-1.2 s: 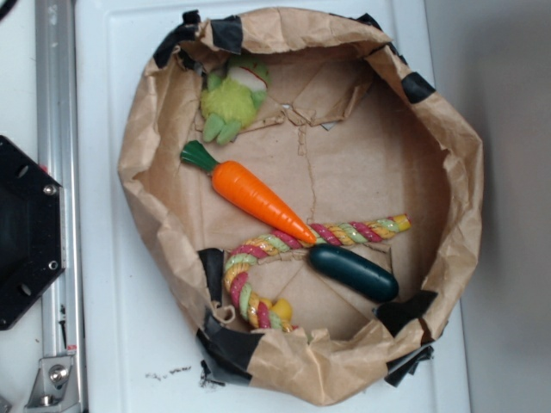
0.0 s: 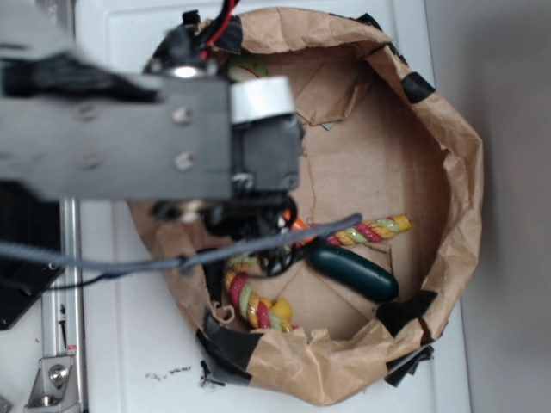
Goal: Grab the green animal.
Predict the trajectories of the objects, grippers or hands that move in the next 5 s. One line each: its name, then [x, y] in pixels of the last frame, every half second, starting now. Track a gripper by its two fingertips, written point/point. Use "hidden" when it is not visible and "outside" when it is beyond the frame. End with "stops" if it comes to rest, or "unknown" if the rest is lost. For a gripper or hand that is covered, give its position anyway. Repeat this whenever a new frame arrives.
orange toy carrot: [248, 192] [250, 191] [252, 189] [263, 173] [265, 172] [265, 173] [265, 174] [262, 186] [258, 198] stops
brown paper bag with black tape: [301, 205] [301, 205] [301, 205] [308, 205] stops
black robot gripper: [251, 225]/[257, 163] [257, 214]/[265, 159] [263, 202]/[274, 155] [244, 167]/[256, 117] [236, 159]/[248, 108] [251, 162]/[257, 108] [267, 165]/[267, 108] [256, 164]/[258, 105] [244, 163]/[250, 103] [264, 155]/[258, 99] [274, 148]/[263, 95]

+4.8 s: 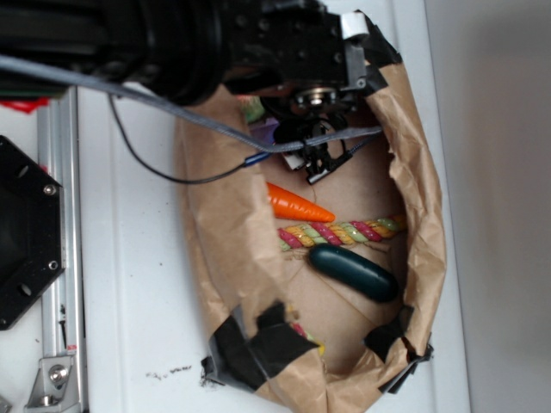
orange toy carrot: [258, 198] [258, 198] [258, 198] [258, 198] [258, 198] [260, 199] [261, 198] [263, 191] [268, 180] [271, 173] [272, 171]
black robot gripper: [275, 151]/[263, 96] [273, 145]/[263, 93] [267, 138]/[258, 86] [261, 145]/[252, 90] [252, 157]/[246, 96] [249, 163]/[244, 100] [253, 162]/[247, 101] [259, 156]/[251, 98] [255, 142]/[250, 90] [253, 138]/[248, 88] [251, 138]/[246, 88]

